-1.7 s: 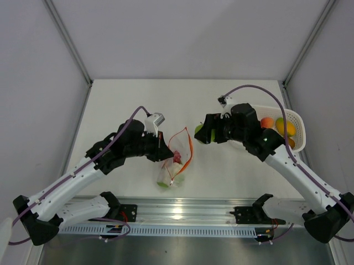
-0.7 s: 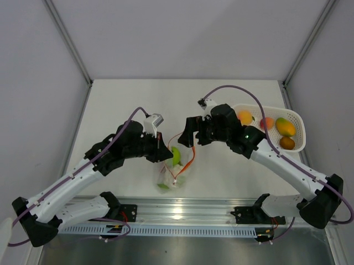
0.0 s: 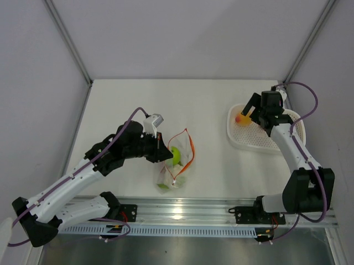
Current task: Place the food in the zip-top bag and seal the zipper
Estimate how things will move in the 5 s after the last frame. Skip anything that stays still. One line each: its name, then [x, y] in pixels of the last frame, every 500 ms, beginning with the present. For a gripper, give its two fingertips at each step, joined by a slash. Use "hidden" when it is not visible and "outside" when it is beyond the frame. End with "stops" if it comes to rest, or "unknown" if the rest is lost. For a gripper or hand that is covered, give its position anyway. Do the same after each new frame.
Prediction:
yellow-orange fruit with green leaf: [244, 118] [244, 118] [244, 118] [246, 118] [248, 117] [243, 111] [206, 137] [184, 148] [179, 156] [180, 162] [182, 161]
robot's right gripper: [245, 111]/[262, 121] [242, 113]/[257, 122] [237, 118]/[252, 126] [240, 117]/[253, 124] [241, 117]/[254, 124] [231, 109]/[247, 112] [196, 146]/[205, 135] [179, 161]/[186, 150] [172, 160]/[182, 147] [183, 144]/[196, 132] [235, 102]/[255, 105]

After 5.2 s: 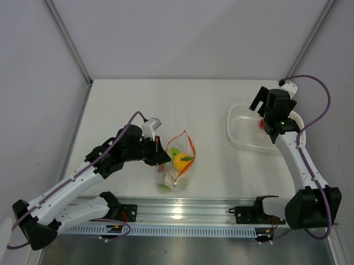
red peach: [267, 123] [267, 123] [267, 124] [267, 125] [261, 119] [222, 134] [191, 150] [181, 157] [176, 153] stops
robot's right gripper: [257, 103]/[276, 111] [265, 117]/[281, 126] [262, 119]/[276, 128] [263, 119]/[274, 127] [260, 116]/[269, 121] [219, 111]/[227, 111] [183, 163]/[187, 157] [171, 157]/[179, 151] [172, 152]/[185, 143] [209, 122]/[228, 121] [262, 115]/[280, 121]

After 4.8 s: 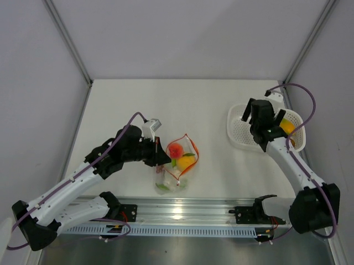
yellow-green mango: [285, 127] hidden hidden hidden hidden hidden hidden [226, 118] [206, 142] [187, 158] [182, 163]
robot's right gripper: [251, 114]/[270, 121] [264, 116]/[282, 116] [275, 126]/[293, 124] [277, 126]/[294, 125] [280, 125]/[296, 124] [280, 127]/[292, 127] [279, 121]/[293, 123] [233, 114]/[248, 113] [199, 150]/[208, 143] [181, 163]/[191, 160] [171, 160]/[184, 159]

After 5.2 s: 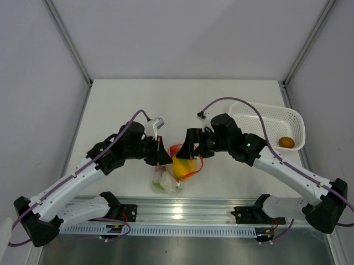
clear zip-top bag with orange zipper: [178, 168] [178, 168] [178, 166] [177, 164] [172, 164] [170, 161] [169, 168] [167, 172] [165, 175] stops
green apple: hidden hidden hidden hidden [170, 159] [167, 156] [164, 162] [159, 167] [156, 170] stops
yellow-orange fruit with green leaf: [187, 166] [187, 166] [186, 164] [182, 162] [177, 165] [174, 166] [172, 172] [171, 174] [171, 176] [172, 176] [174, 176]
red peach: [176, 153] [176, 153] [174, 152] [170, 151] [171, 149] [173, 148] [171, 155] [171, 158] [171, 161] stops
yellow-green mango: [181, 167] [181, 167] [180, 167] [177, 170] [170, 175] [164, 174] [163, 181] [163, 182] [163, 184] stops
purple grapes: [160, 168] [160, 168] [160, 168] hidden hidden hidden [155, 174] [150, 175] [146, 176] stops
white vegetable with green leaves: [167, 181] [166, 181] [171, 180] [178, 181] [171, 182] [166, 182] [156, 192] [152, 192] stops
robot's left gripper: [172, 161]/[172, 161] [172, 161]/[172, 161] [172, 161]/[172, 161] [166, 157]/[166, 157] [162, 169]/[162, 169] [161, 165]/[161, 165] [160, 159]/[160, 159] [163, 160]/[163, 160] [165, 161]/[165, 161] [167, 162]/[167, 162] [168, 162]/[168, 162]
robot's right gripper: [177, 156]/[192, 154] [192, 152]/[207, 149] [198, 160]/[199, 160] [182, 143]/[182, 143] [184, 156]/[184, 156] [184, 151]/[184, 151] [175, 149]/[188, 144] [210, 110]/[229, 112] [264, 121]/[280, 132] [279, 131]/[293, 142] [284, 139]/[295, 148]

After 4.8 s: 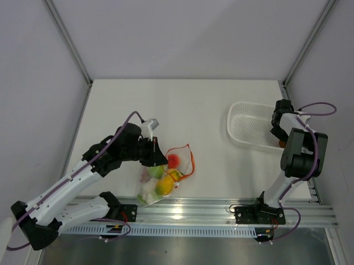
brown kiwi: [287, 142] [285, 142] [262, 130] [227, 126] [183, 166] [179, 171] [185, 172] hidden hidden hidden hidden
robot's left gripper: [167, 162]/[167, 162] [168, 162]/[168, 162] [168, 162]/[168, 162] [168, 161]/[168, 161] [162, 163]/[162, 163] [161, 166]/[161, 166] [165, 164]/[165, 164] [168, 162]/[168, 162] stops
robot's right gripper: [281, 138]/[293, 148] [286, 141]/[292, 146] [272, 126]/[279, 131] [223, 121]/[233, 122] [175, 165]/[184, 161] [167, 164]/[180, 158] [176, 160]/[198, 151] [180, 192]/[195, 184] [170, 187]/[183, 183] [170, 184]/[179, 181] [174, 185]/[181, 184]

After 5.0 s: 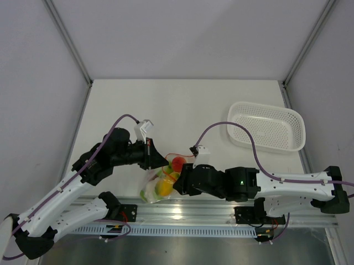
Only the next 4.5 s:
clear zip-top bag with orange zipper: [165, 178] [166, 178] [167, 178] [171, 174] [174, 176] [177, 180] [179, 180] [178, 177] [183, 180] [184, 182]
green apple: [163, 171] [163, 171] [165, 173] [175, 186] [180, 191] [185, 194] [187, 195] hidden hidden hidden
yellow-orange fruit with green leaf: [173, 179] [173, 179] [172, 177] hidden hidden [183, 176] [183, 175] [185, 171] [189, 173] [190, 175]
red peach: [179, 164] [179, 164] [178, 163] [169, 158] [168, 160] [170, 165] [171, 166] [168, 165] [169, 171] [170, 174]
yellow-green mango: [165, 187] [165, 186] [164, 184] [164, 179] [168, 181] [172, 184] [174, 186] [176, 185] [184, 190] [188, 192]
brown kiwi: hidden hidden hidden hidden hidden [178, 161] [178, 160] [175, 161] [173, 172] [176, 178]
white vegetable with green leaves: [151, 192] [152, 192] [156, 193] [177, 198] [184, 201] [186, 204] [188, 205] [188, 195] [194, 192] [195, 193]
robot's left gripper: [168, 162]/[168, 162] [168, 162]/[168, 162] [168, 162]/[168, 162] [156, 158]/[164, 160] [136, 156]/[153, 157] [149, 152]/[166, 154] [161, 151]/[167, 153] [160, 145]/[160, 145] [153, 165]/[153, 165] [142, 152]/[154, 160]
robot's right gripper: [174, 185]/[181, 184] [172, 182]/[176, 182] [173, 181]/[174, 181] [170, 169]/[170, 169] [188, 181]/[189, 181] [192, 190]/[192, 190] [192, 189]/[193, 188] [200, 186]/[201, 185] [204, 181]/[204, 180] [209, 184]/[210, 183]

